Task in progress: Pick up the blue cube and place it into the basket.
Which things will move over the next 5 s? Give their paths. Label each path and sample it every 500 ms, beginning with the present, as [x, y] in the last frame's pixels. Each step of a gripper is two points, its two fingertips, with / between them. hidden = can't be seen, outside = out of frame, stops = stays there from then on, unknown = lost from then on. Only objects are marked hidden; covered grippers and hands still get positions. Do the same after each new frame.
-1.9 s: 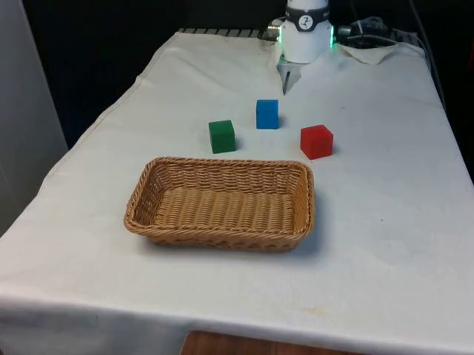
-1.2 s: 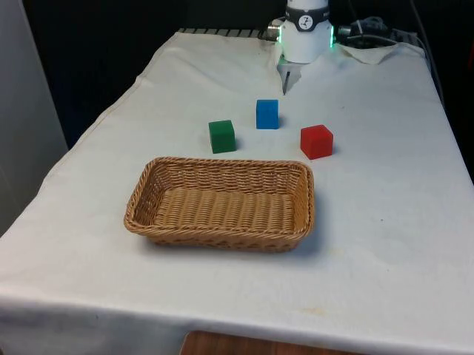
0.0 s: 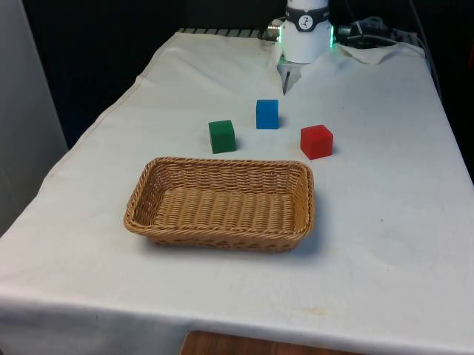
black two-finger gripper: outside outside [274, 30]/[324, 29] [267, 42]/[315, 42] [260, 54]/[307, 55] [255, 66]/[300, 67] [254, 81]/[298, 82] [255, 97]/[297, 99] [250, 103]/[292, 105] [247, 106]/[289, 108] [248, 110]/[289, 113]

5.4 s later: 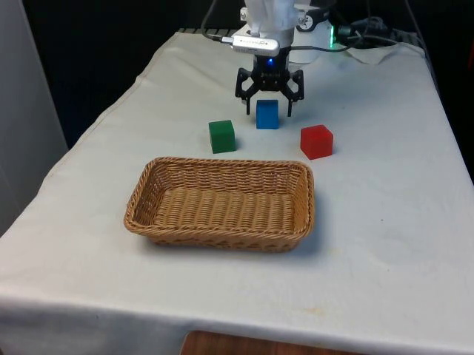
blue cube: [267, 114] [267, 112] [267, 110] [270, 88] [270, 64] [267, 56] [264, 51] [263, 58] [264, 72] [262, 97] [260, 123]
black two-finger gripper: [248, 114]/[290, 116] [251, 114]/[285, 116] [255, 114]/[281, 115] [257, 93]/[283, 94] [257, 70]/[284, 70] [252, 61]/[281, 62] [249, 56]/[279, 57] [247, 64]/[279, 65] [247, 78]/[281, 80] [244, 104]/[279, 106] [242, 129]/[278, 131]

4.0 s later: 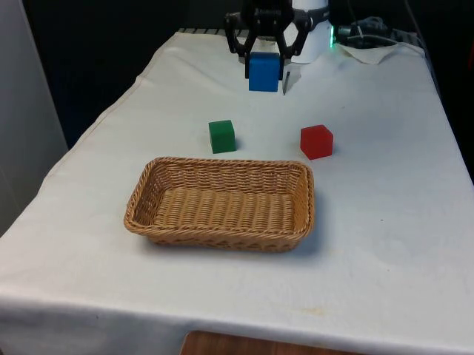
blue cube: [264, 72] [262, 97] [260, 123] [258, 149] [238, 162] [223, 175] [224, 183] [225, 194] [226, 199] stops
black two-finger gripper: [247, 78]/[281, 80] [244, 104]/[279, 106] [242, 129]/[278, 131] [239, 155]/[276, 157] [220, 168]/[257, 170] [205, 180]/[242, 183] [206, 189]/[243, 192] [205, 201]/[247, 204] [201, 201]/[250, 205] [197, 189]/[255, 193] [203, 166]/[262, 169]

